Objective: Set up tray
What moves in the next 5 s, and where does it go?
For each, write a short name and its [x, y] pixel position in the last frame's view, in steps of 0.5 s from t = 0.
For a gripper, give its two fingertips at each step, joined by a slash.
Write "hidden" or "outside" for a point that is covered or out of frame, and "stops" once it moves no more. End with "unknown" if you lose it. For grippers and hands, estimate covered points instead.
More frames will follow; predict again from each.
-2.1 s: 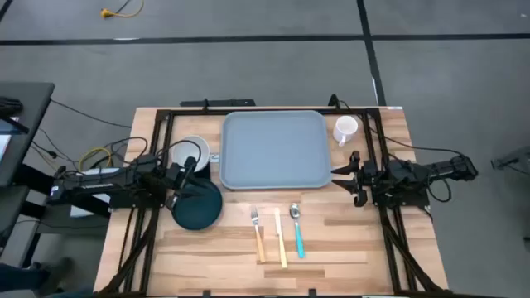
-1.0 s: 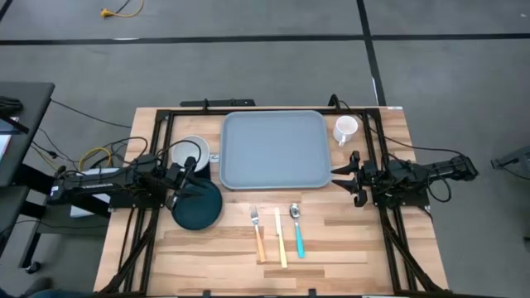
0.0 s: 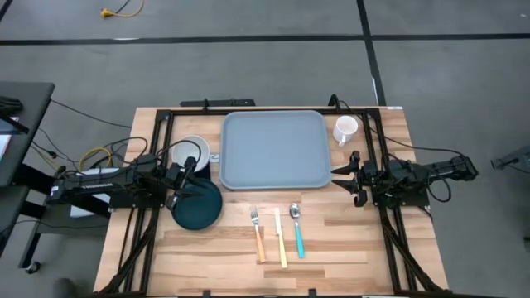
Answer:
robot's left gripper: [207, 189]/[205, 194] [207, 189]/[205, 194] [207, 189]/[205, 194] [207, 189]/[205, 194] [207, 189]/[205, 194] [207, 189]/[205, 194] [207, 189]/[205, 194] [209, 180]/[208, 186] [209, 179]/[208, 185] [206, 175]/[204, 181] [203, 173]/[201, 178]

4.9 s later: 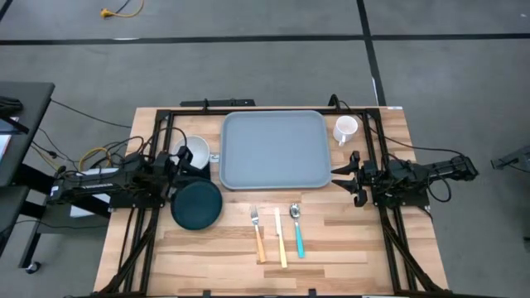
robot's left gripper: [203, 173]/[201, 178] [204, 170]/[202, 175] [203, 177]/[200, 182] [222, 187]/[220, 193] [234, 179]/[235, 186] [219, 169]/[220, 175] [220, 169]/[221, 176] stops
robot's right gripper: [331, 181]/[331, 173] [340, 174]/[339, 165] [340, 173]/[340, 163] [336, 174]/[337, 164] [334, 158]/[337, 150] [352, 123]/[358, 117] [339, 111]/[346, 106] [338, 124]/[342, 118] [338, 129]/[342, 123] [337, 133]/[341, 128] [339, 133]/[340, 130]

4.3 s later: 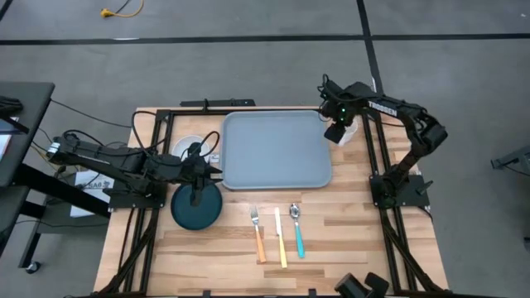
white mug: [345, 129] [346, 128] [346, 127] [338, 124] [296, 113] [265, 121] [252, 126] [252, 130] [266, 165] [272, 191] [274, 200]
robot's left gripper: [223, 173]/[223, 179] [222, 173]/[223, 179] [222, 173]/[223, 179] [222, 173]/[223, 179] [201, 161]/[201, 167] [194, 161]/[194, 167] [202, 166]/[202, 172] [212, 170]/[212, 176] [225, 166]/[226, 173] [243, 176]/[243, 183] [256, 182]/[255, 189]
robot's right gripper: [337, 133]/[341, 127] [337, 133]/[340, 128] [341, 133]/[342, 133] [335, 124]/[335, 124] [296, 116]/[296, 116] [259, 123]/[259, 123] [256, 131]/[256, 131] [254, 135]/[254, 135] [273, 166]/[273, 166] [282, 193]/[282, 193] [284, 203]/[284, 203]

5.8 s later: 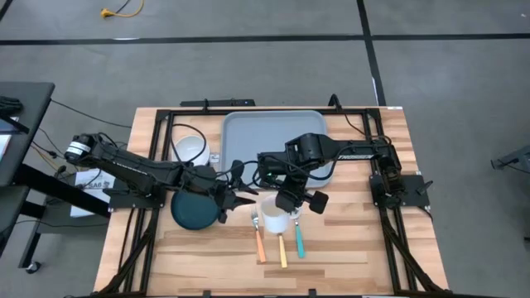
white mug: [277, 214] [274, 172] [259, 109] [251, 98] [242, 91] [233, 96] [228, 105] [225, 109] [229, 109] stops
robot's left gripper: [258, 195]/[256, 201] [256, 192]/[254, 198] [253, 175]/[253, 182] [248, 163]/[250, 169] [232, 140]/[234, 144] [233, 131]/[235, 134] [225, 123]/[231, 129] [223, 117]/[231, 125] [226, 121]/[227, 122] [225, 122]/[226, 123] [221, 121]/[222, 122]
robot's right gripper: [288, 212]/[288, 212] [278, 172]/[278, 172] [263, 108]/[263, 108] [247, 96]/[247, 96] [247, 87]/[247, 87] [239, 94]/[239, 94] [236, 102]/[236, 102] [232, 110]/[232, 110] [233, 109]/[233, 109] [235, 109]/[235, 109] [237, 111]/[237, 111]

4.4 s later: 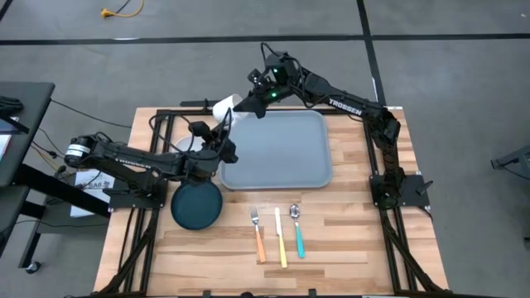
white mug: [229, 110] [229, 110] [229, 111] [246, 122] [268, 138] [276, 147] [274, 151] [273, 153] [273, 155] [270, 156] [277, 158]
robot's left gripper: [225, 122]/[226, 123] [221, 121]/[222, 122] [222, 122]/[223, 123] [240, 129]/[241, 131] [261, 140]/[261, 142] [260, 147]/[260, 149] [257, 151]/[256, 153] [257, 153]/[257, 155] [256, 154]/[256, 156] [256, 152]/[256, 155] [261, 152]/[261, 157]
robot's right gripper: [234, 109]/[234, 109] [237, 110]/[237, 110] [245, 115]/[245, 115] [283, 88]/[283, 88] [304, 123]/[304, 123] [307, 154]/[307, 154] [302, 164]/[302, 164] [294, 168]/[290, 161] [288, 167]/[283, 158] [284, 163]/[284, 162] [293, 166]/[293, 166]

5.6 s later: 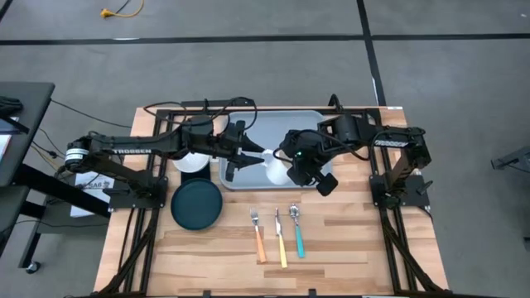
white mug: [280, 167] [276, 173] [273, 178] [274, 180] [275, 183] [276, 181] [277, 179] [277, 175] [279, 168] [280, 153] [277, 137]
robot's left gripper: [265, 152]/[264, 160] [264, 153]/[262, 160] [263, 158]/[259, 165] [265, 169]/[263, 176] [268, 167]/[265, 174] [269, 169]/[267, 174] [268, 169]/[268, 171] [266, 169]/[265, 171] [268, 162]/[267, 164] [270, 153]/[270, 154] [261, 119]/[261, 120]
robot's right gripper: [294, 177]/[294, 177] [293, 182]/[293, 182] [290, 189]/[290, 189] [291, 190]/[291, 190] [292, 191]/[292, 191] [291, 190]/[291, 190] [291, 189]/[290, 188] [291, 186]/[286, 180] [298, 153]/[295, 143] [315, 107]/[318, 97] [318, 113]/[322, 105]

